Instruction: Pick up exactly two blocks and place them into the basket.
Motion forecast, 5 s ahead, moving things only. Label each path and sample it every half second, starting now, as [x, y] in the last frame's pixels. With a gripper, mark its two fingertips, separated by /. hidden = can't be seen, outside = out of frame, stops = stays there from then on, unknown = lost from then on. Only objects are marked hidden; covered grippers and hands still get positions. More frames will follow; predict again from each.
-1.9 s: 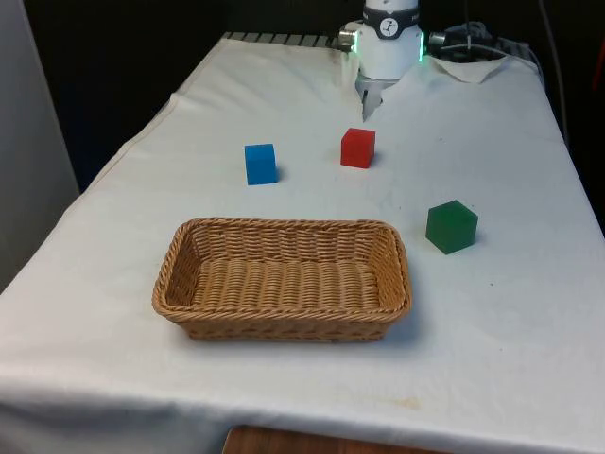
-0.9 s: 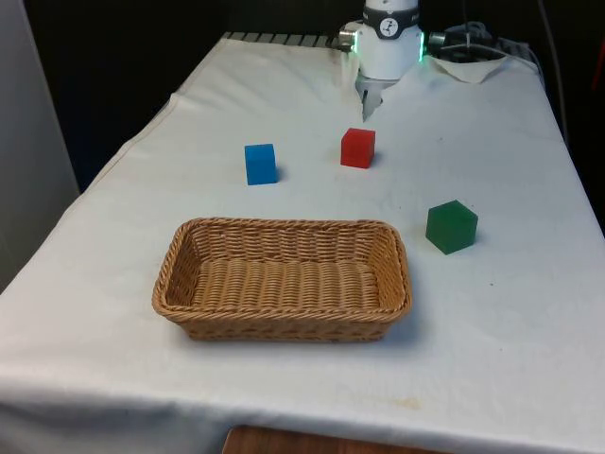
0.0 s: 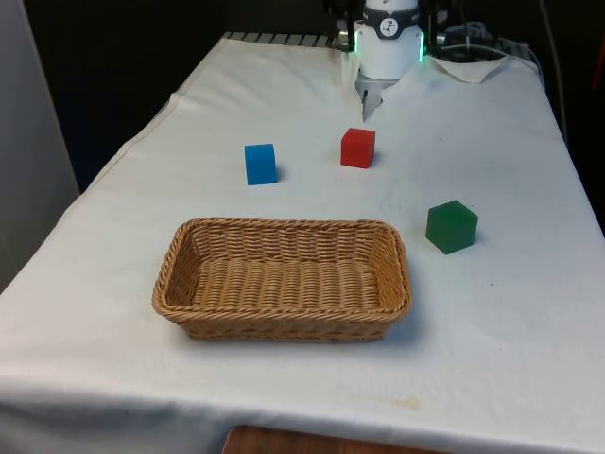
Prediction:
black robot gripper: [351, 46]/[433, 42] [356, 87]/[432, 81] [343, 110]/[414, 105] [328, 120]/[396, 116] [312, 130]/[377, 127] [283, 142]/[345, 142] [265, 146]/[326, 149] [254, 149]/[314, 151] [243, 161]/[302, 161] [233, 173]/[290, 171] [224, 170]/[281, 169]

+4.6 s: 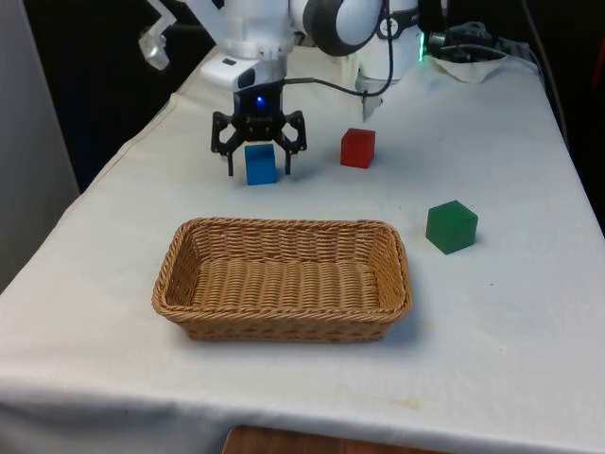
blue block: [261, 165] [261, 165] [254, 165] [251, 166] [261, 157] [273, 149] [264, 152] [273, 151] [287, 150] [317, 173] [337, 209]
black robot gripper: [231, 175]/[287, 173] [222, 169]/[279, 167] [231, 173]/[271, 171] [233, 173]/[268, 172] [243, 166]/[280, 164] [253, 157]/[293, 156] [243, 161]/[284, 162] [251, 160]/[293, 161] [265, 160]/[309, 160] [294, 184]/[338, 183] [314, 221]/[359, 217]

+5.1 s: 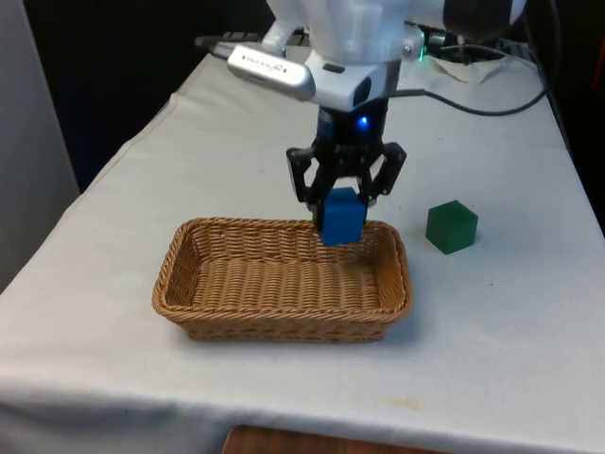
blue block: [341, 217] [344, 255] [345, 260] [346, 266] stops
black robot gripper: [319, 228]/[363, 224] [321, 268]/[366, 263] [317, 246]/[373, 240] [313, 225]/[381, 216] [312, 202]/[387, 192] [315, 183]/[390, 174] [316, 178]/[391, 170] [316, 176]/[391, 168] [316, 173]/[391, 166] [313, 172]/[387, 166] [300, 170]/[372, 167]

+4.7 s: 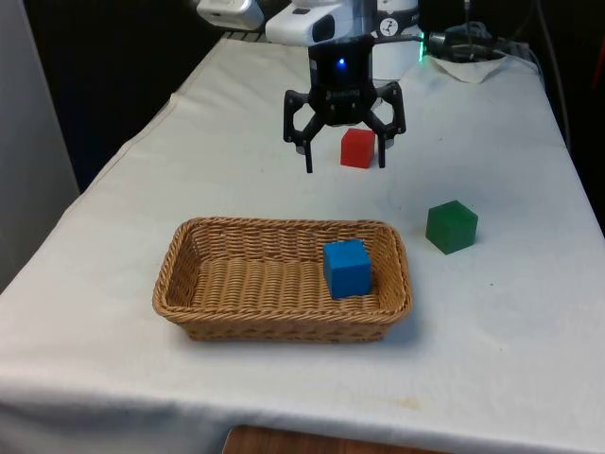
black robot gripper: [309, 171]/[382, 166] [294, 169]/[365, 167] [290, 149]/[362, 147] [290, 137]/[361, 132] [289, 132]/[358, 127] [285, 140]/[352, 137] [285, 142]/[349, 140] [287, 133]/[352, 130] [288, 131]/[352, 125] [289, 132]/[352, 127] [290, 123]/[353, 115]

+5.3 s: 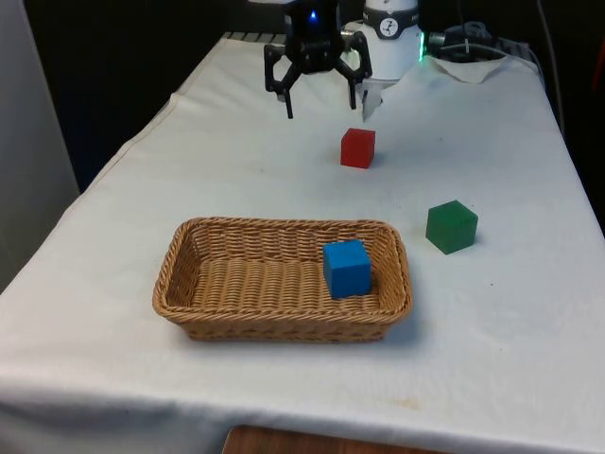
black robot gripper: [290, 117]/[354, 108] [288, 115]/[351, 105] [285, 104]/[349, 94] [287, 106]/[349, 95] [285, 116]/[344, 109] [282, 119]/[341, 116] [280, 122]/[338, 123] [280, 126]/[337, 130] [281, 128]/[335, 134] [283, 129]/[337, 135] [307, 130]/[361, 134]

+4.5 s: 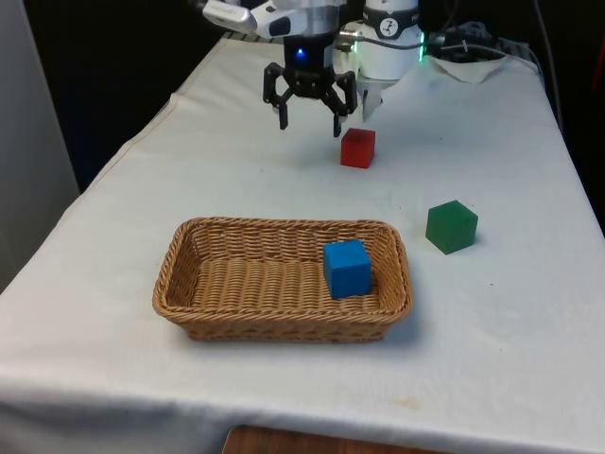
black robot gripper: [283, 129]/[337, 135] [307, 130]/[361, 134] [332, 131]/[384, 133] [356, 132]/[408, 132] [358, 134]/[410, 135] [359, 135]/[411, 138] [361, 133]/[413, 138] [368, 129]/[421, 131] [358, 125]/[410, 127] [343, 126]/[394, 131] [339, 131]/[388, 139]

